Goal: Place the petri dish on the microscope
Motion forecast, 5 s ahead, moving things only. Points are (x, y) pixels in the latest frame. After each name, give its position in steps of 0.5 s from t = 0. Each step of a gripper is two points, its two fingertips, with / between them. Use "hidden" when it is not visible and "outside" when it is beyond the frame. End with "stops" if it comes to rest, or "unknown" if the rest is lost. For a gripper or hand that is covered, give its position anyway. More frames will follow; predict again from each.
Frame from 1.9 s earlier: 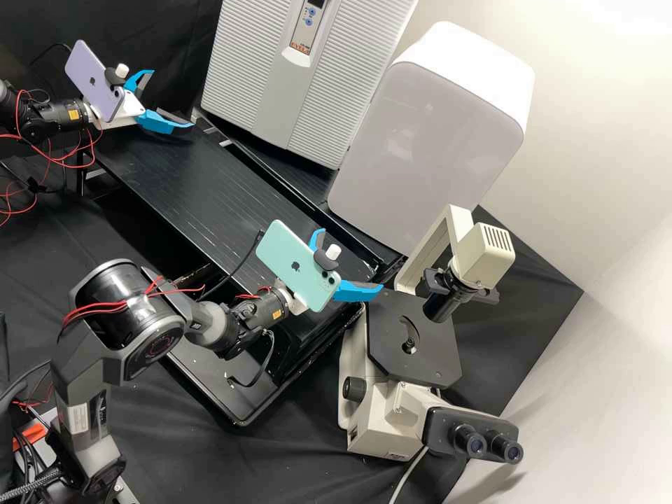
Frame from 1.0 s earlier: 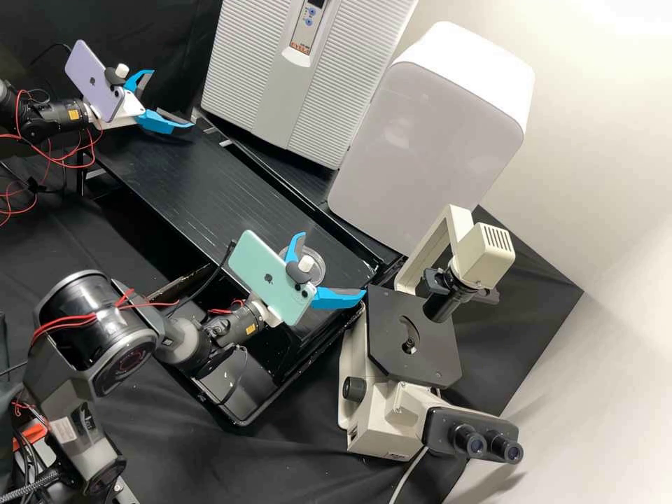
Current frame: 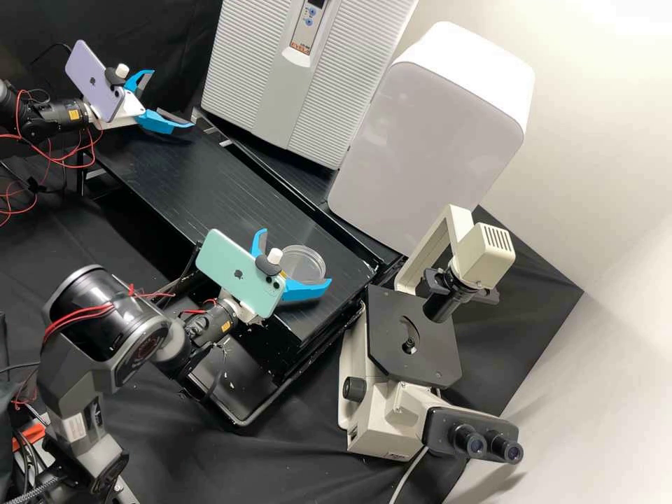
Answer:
clear petri dish: (301, 267) (301, 267) (301, 267) (302, 267) (303, 267) (306, 268) (311, 274) (336, 293) (354, 306) (379, 321) (387, 317)
right gripper: (267, 229)/(332, 279) (268, 239)/(331, 291) (269, 237)/(333, 290) (274, 236)/(335, 288) (283, 241)/(333, 283) (289, 243)/(333, 282) (295, 249)/(338, 286) (324, 264)/(363, 310) (342, 275)/(380, 325) (369, 291)/(405, 342) (377, 287)/(412, 337)

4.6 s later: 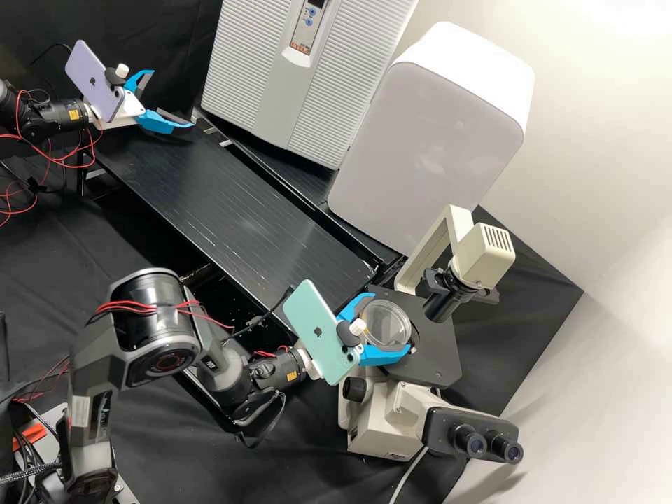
clear petri dish: (384, 324) (387, 315) (390, 305) (393, 304) (396, 308) (397, 311) (393, 312) (382, 311) (395, 311) (407, 312) (394, 312)
right gripper: (375, 294)/(411, 345) (377, 285)/(413, 334) (380, 277)/(415, 324) (382, 276)/(418, 321) (383, 280)/(421, 324) (384, 282)/(422, 327) (381, 283)/(419, 329) (370, 281)/(408, 329) (383, 281)/(421, 330) (396, 280)/(435, 332) (382, 283)/(419, 329)

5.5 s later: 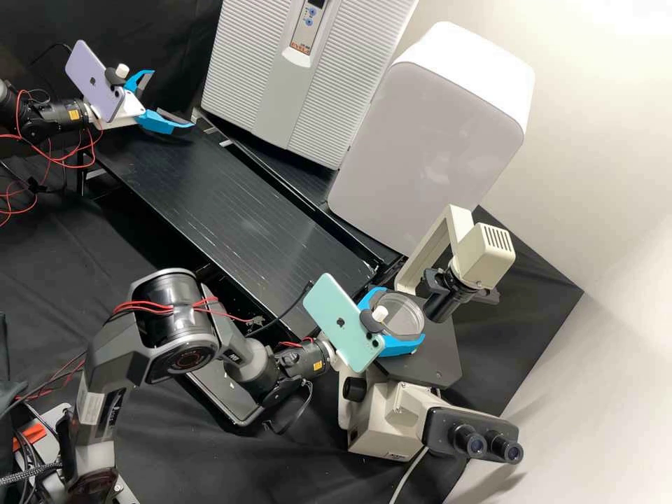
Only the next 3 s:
clear petri dish: (399, 317) (417, 323) (405, 317) (406, 319) (411, 327) stops
right gripper: (387, 289)/(424, 335) (405, 292)/(443, 344) (393, 288)/(431, 337) (394, 291)/(431, 338) (399, 298)/(436, 346) (394, 296)/(438, 354) (384, 296)/(436, 368)

